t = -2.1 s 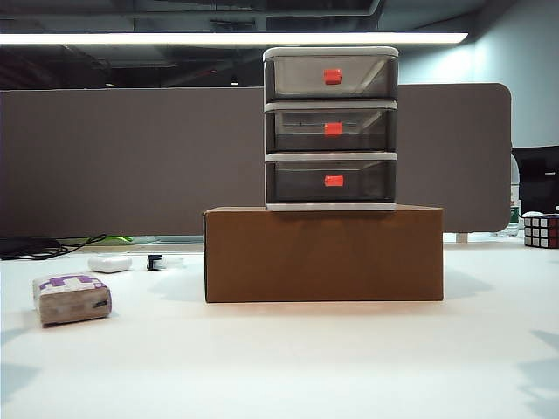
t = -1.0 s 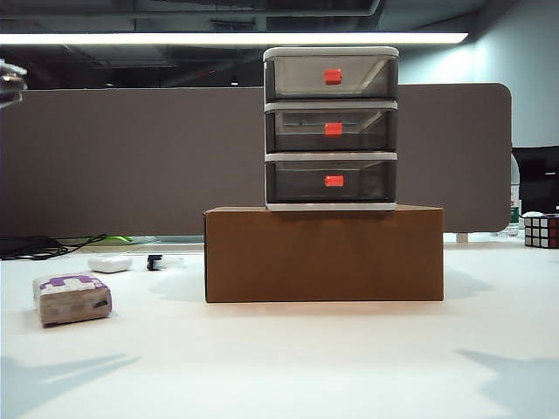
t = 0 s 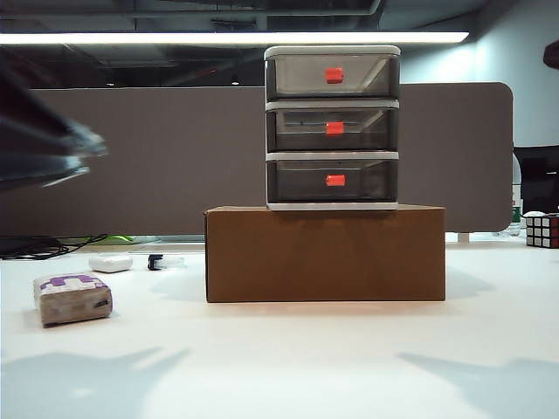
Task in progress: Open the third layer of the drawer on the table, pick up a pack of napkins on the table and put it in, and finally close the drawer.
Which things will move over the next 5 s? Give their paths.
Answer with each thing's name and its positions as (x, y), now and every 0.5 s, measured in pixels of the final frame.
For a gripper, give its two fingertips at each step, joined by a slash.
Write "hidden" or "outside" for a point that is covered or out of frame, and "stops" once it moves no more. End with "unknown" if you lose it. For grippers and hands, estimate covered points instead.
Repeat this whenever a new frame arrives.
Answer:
robot's left gripper: (87, 164)/(104, 147) (269, 152)/(299, 146) (341, 182)/(372, 174) (315, 187)/(357, 179) (309, 197)/(347, 190) (314, 189)/(350, 180) (316, 183)/(353, 177) (315, 182)/(350, 177) (328, 183)/(332, 182) (332, 184)/(336, 183) (332, 186)/(336, 185)
robot's right gripper: (552, 60)/(552, 60) (526, 36)/(526, 36) (451, 94)/(451, 94) (424, 102)/(424, 102) (424, 102)/(424, 102) (424, 103)/(424, 103) (424, 104)/(424, 104) (424, 106)/(424, 106) (413, 107)/(413, 107) (377, 122)/(377, 122) (368, 121)/(368, 121)

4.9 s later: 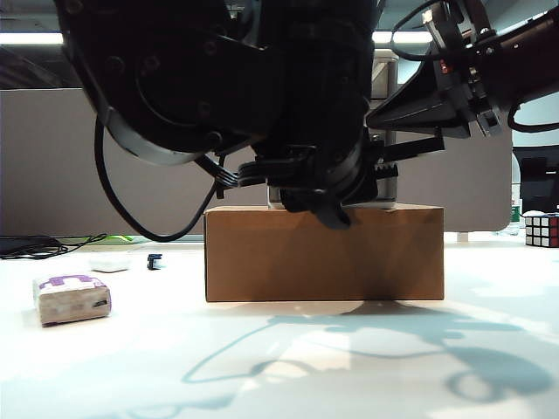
translucent third drawer with red handle: (333, 182) (333, 182) (335, 182) (344, 181) (356, 180) (361, 179) stops
robot's left gripper: (332, 185)/(337, 184) (330, 187)/(334, 186) (329, 189)/(334, 189) (349, 191)/(354, 190) (370, 183)/(375, 182) (382, 187)/(388, 186) (352, 147)/(425, 139) outside outside outside/(1, 13) outside/(3, 76)
robot's right gripper: (369, 123)/(369, 123) (366, 110)/(366, 110) (368, 104)/(368, 104) (361, 106)/(361, 106) (361, 106)/(361, 106) (361, 106)/(361, 106) (361, 106)/(361, 106) (359, 113)/(359, 113) (348, 112)/(348, 112) (346, 115)/(346, 115) (347, 120)/(347, 120)

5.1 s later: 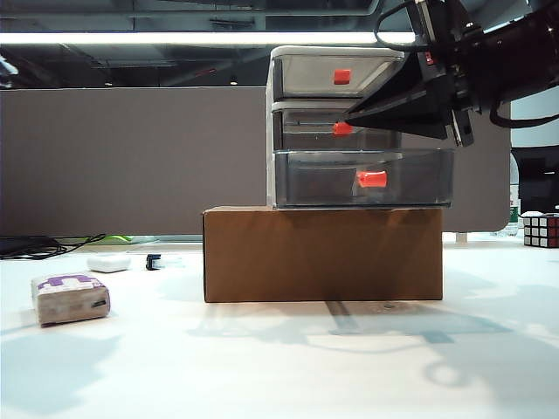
purple and white napkin pack: (73, 299) (73, 299) (73, 299) (71, 299) (68, 297) (92, 297) (109, 278) (110, 246) (136, 166) (264, 70) (357, 125)
robot's left gripper: outside/(11, 83) outside/(29, 159) outside/(40, 220) (31, 228)/(60, 226) (44, 281)/(67, 283) (90, 277)/(112, 278) (115, 297)/(143, 303) (117, 302)/(134, 307) (144, 154)/(159, 155) (280, 83)/(302, 76) (365, 137)/(391, 133)
robot's right gripper: (347, 120)/(347, 120) (346, 119)/(346, 119) (346, 120)/(346, 120) (345, 122)/(345, 122) (348, 136)/(348, 136) (349, 139)/(349, 139) (349, 139)/(349, 139) (349, 139)/(349, 139) (347, 124)/(347, 124) (354, 59)/(354, 59) (384, 40)/(384, 40)

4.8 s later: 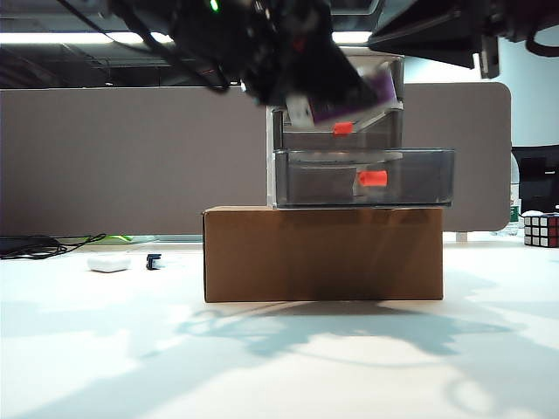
purple and white napkin pack: (342, 96) (385, 180) (386, 181) (386, 181) (386, 181) (373, 181) (369, 182) (362, 182) (351, 183) (338, 185) (333, 185)
translucent third drawer with red handle: (362, 179) (381, 177) (382, 178) (382, 178) (381, 178) (370, 179) (366, 179) (360, 179) (349, 180) (338, 181) (334, 182)
robot's left gripper: (351, 108)/(377, 102) (372, 144)/(410, 139) (349, 25)/outside (377, 99)/(380, 96) (375, 172)/(378, 171) (359, 162)/(362, 161) (360, 167)/(363, 166) (355, 193)/(358, 193) (334, 180)/(337, 181) (319, 170)/(322, 171) (321, 166)/(324, 167)
robot's right gripper: (370, 44)/(370, 44) (393, 37)/(393, 37) (392, 36)/(392, 36) outside outside (365, 6)/(365, 6) (353, 18)/(353, 18) (331, 49)/(331, 49) (333, 53)/(333, 53) stops

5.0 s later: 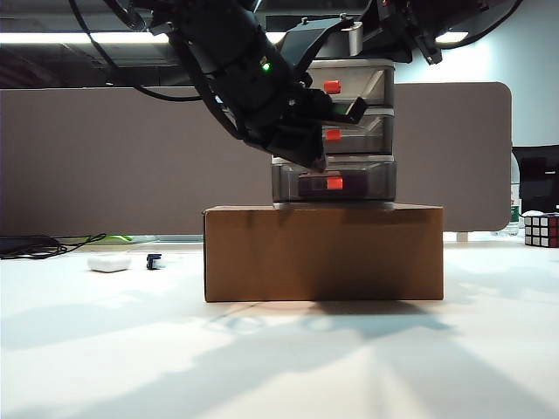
robot's left gripper: (321, 166)/(324, 167) (331, 177)/(334, 178) (325, 162)/(328, 163) outside (92, 1)/(95, 1) (14, 51)/(17, 50) (5, 103)/(7, 102) (14, 161)/(17, 160) (1, 177)/(4, 178) outside outside
robot's right gripper: (333, 57)/(333, 57) (338, 64)/(338, 64) (338, 62)/(338, 62) outside outside outside outside outside outside outside outside

